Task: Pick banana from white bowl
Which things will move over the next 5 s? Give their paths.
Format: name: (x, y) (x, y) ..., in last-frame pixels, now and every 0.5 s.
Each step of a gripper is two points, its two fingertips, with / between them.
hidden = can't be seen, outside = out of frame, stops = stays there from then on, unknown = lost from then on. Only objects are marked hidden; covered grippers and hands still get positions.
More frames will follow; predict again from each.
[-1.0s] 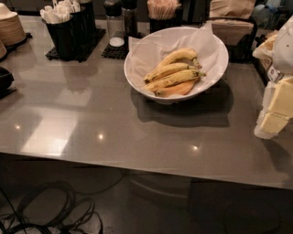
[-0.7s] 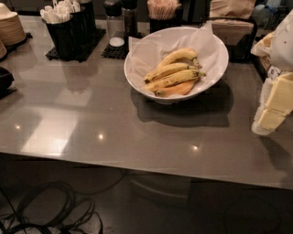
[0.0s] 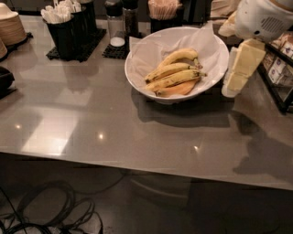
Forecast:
robot gripper: (228, 93)/(222, 32) (226, 89)/(221, 29) (214, 85)/(206, 29) (210, 87)/(203, 32) (196, 84)/(194, 39) (193, 83)/(191, 42) (189, 82)/(188, 48) (187, 87)/(183, 50) (184, 89)/(180, 57) (184, 86)/(182, 62) (185, 85)/(184, 64)

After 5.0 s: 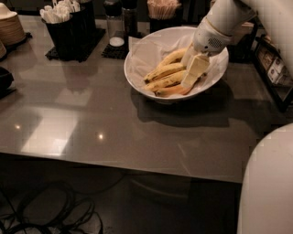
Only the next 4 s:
spotted yellow banana: (173, 80) (173, 80) (173, 80) (172, 80) (172, 80) (171, 80) (171, 80) (171, 75) (174, 64)
robot gripper: (185, 85)/(184, 64) (185, 88)/(183, 65) (184, 87)/(183, 68) (183, 86)/(182, 70) (183, 88)/(182, 71) (183, 87)/(183, 72) (184, 85)/(184, 71) (186, 81)/(185, 67) (187, 73)/(185, 58)

